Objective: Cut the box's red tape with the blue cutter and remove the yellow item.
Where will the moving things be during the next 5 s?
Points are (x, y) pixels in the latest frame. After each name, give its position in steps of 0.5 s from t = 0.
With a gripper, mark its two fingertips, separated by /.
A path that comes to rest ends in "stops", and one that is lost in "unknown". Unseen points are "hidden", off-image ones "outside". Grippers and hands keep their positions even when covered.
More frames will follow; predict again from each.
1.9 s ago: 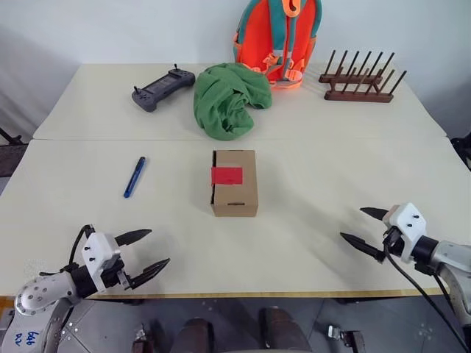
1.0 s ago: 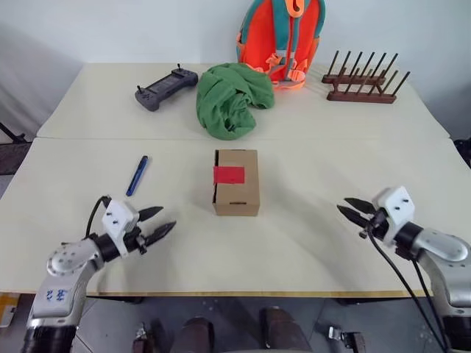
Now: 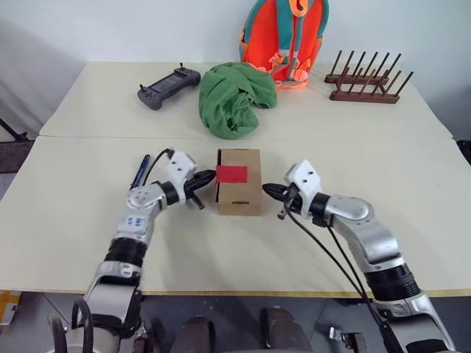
cardboard box with red tape: (239, 182) (242, 172) (248, 188) (251, 194) (254, 194) (267, 197) (281, 205) (292, 207) (293, 206) (289, 206) (286, 206)
blue cutter: (140, 174) (139, 174) (138, 174) (137, 174) (139, 174) (143, 172) (153, 170) (159, 168) (157, 169) (152, 170) (147, 172)
left gripper: (216, 171)/(216, 174) (223, 171)/(224, 174) (208, 167)/(209, 169) (181, 204)/(182, 206) (216, 216)/(216, 218) (231, 190)/(232, 193) (249, 179)/(249, 182) (262, 177)/(263, 180) (238, 175)/(244, 182) (193, 172)/(209, 185) (148, 168)/(174, 188)
right gripper: (263, 185)/(262, 188) (245, 182)/(244, 184) (256, 196)/(255, 199) (292, 156)/(291, 158) (283, 170)/(283, 172) (301, 201)/(301, 204) (306, 227)/(305, 229) (315, 232)/(314, 234) (323, 212)/(318, 219) (333, 177)/(320, 194) (344, 142)/(322, 168)

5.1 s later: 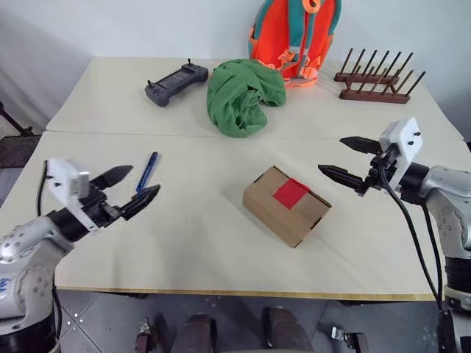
blue cutter: (147, 172) (144, 173) (140, 175) (142, 174) (143, 174) (144, 174) (146, 174) (147, 171) (155, 173) (171, 202) (187, 226)
left gripper: (134, 166)/(161, 185) (115, 170)/(143, 186) (96, 174)/(126, 187) (121, 172)/(148, 181) (128, 179)/(158, 183) (131, 179)/(155, 184) (141, 182)/(147, 183) (141, 180)/(146, 182) (146, 181)/(149, 185) (159, 204)/(161, 210) (174, 224)/(174, 230)
right gripper: (339, 140)/(318, 166) (331, 139)/(313, 169) (322, 138)/(308, 171) (322, 137)/(309, 172) (340, 156)/(333, 192) (341, 155)/(333, 191) (343, 152)/(333, 188) (343, 152)/(332, 186) (335, 139)/(323, 177) (301, 162)/(292, 191) (254, 208)/(250, 221)

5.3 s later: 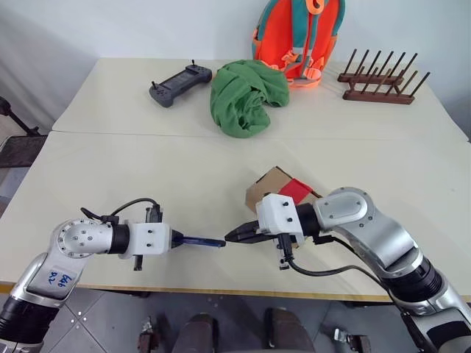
blue cutter: (197, 241) (201, 243) (205, 247) stops
left gripper: (183, 235)/(183, 242) (187, 238)/(186, 245) (191, 240)/(190, 248) stops
right gripper: (225, 236)/(225, 239) (224, 242)/(225, 245) (224, 246)/(226, 249) (222, 247)/(224, 250) (219, 244)/(221, 247) (224, 249)/(225, 252) (216, 253)/(218, 256) (214, 246)/(215, 249) (215, 245)/(217, 248) (212, 245)/(214, 248) (207, 240)/(208, 243)

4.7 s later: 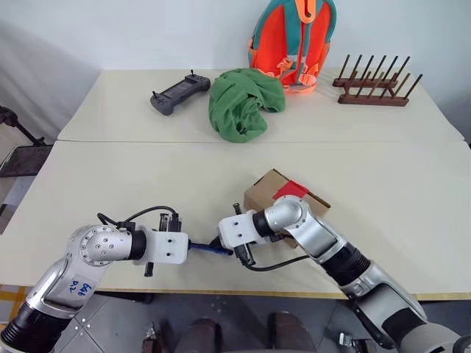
cardboard box with red tape: (287, 208) (290, 208) (290, 209) (290, 211) (295, 213) (299, 215) stops
blue cutter: (205, 247) (207, 245) (208, 245) (207, 248) (211, 250) (214, 251) (213, 250) (215, 257) (215, 253) stops
left gripper: (191, 241)/(191, 249) (194, 239)/(193, 246) (193, 235)/(194, 246) (190, 228)/(194, 249) (199, 227)/(198, 256) (205, 227)/(201, 263) (205, 238)/(199, 263) (205, 250)/(203, 257) (206, 248)/(205, 254) (208, 240)/(208, 250) (207, 233)/(208, 256)
right gripper: (209, 244)/(210, 246) (215, 233)/(216, 235) (228, 220)/(229, 223) (231, 218)/(231, 221) (232, 218)/(232, 221) (235, 217)/(236, 220) (253, 224)/(254, 227) (255, 221)/(255, 224) (260, 210)/(259, 222) (262, 196)/(259, 230) (265, 195)/(262, 234)

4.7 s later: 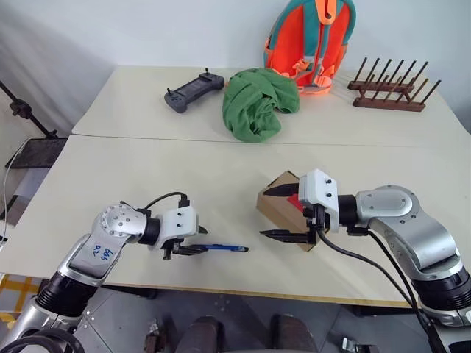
blue cutter: (217, 247) (216, 253) (215, 258) (215, 260) (215, 263) (217, 262) (213, 236) (225, 186) (247, 159) (252, 154) (252, 154)
left gripper: (208, 232)/(209, 249) (206, 233)/(207, 260) (205, 235)/(206, 269) (206, 248)/(205, 270) (206, 259)/(206, 269) (208, 257)/(208, 267) (203, 235)/(203, 243) (213, 187)/(214, 195) (234, 160)/(236, 168) (241, 154)/(243, 163) (240, 154)/(243, 164)
right gripper: (263, 193)/(259, 232) (267, 197)/(264, 236) (271, 200)/(268, 239) (272, 201)/(269, 240) (273, 202)/(269, 241) (274, 198)/(270, 237) (282, 175)/(276, 215) (280, 130)/(269, 165) (269, 131)/(256, 156) (263, 145)/(249, 162) (258, 145)/(247, 157)

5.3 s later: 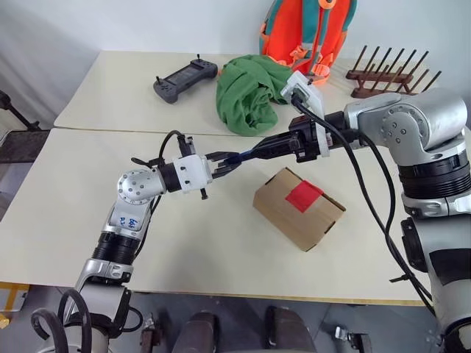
blue cutter: (252, 154) (250, 149) (278, 129) (308, 128) (328, 152) (323, 164) (326, 174) (333, 182) (335, 183) (346, 190) (350, 191)
left gripper: (240, 153)/(242, 163) (215, 131)/(231, 163) (191, 170)/(207, 199) (270, 165)/(273, 173) (297, 180)/(298, 184) (283, 186)/(284, 189) (281, 186)/(282, 190) (283, 188)/(284, 191) stops
right gripper: (253, 148)/(249, 154) (255, 143)/(252, 149) (283, 124)/(280, 131) (314, 123)/(311, 130) (333, 148)/(329, 154) (324, 160)/(320, 167) (327, 170)/(324, 176) (334, 177)/(332, 184) (339, 178)/(336, 186) (357, 187)/(351, 197) (362, 189)/(356, 199)

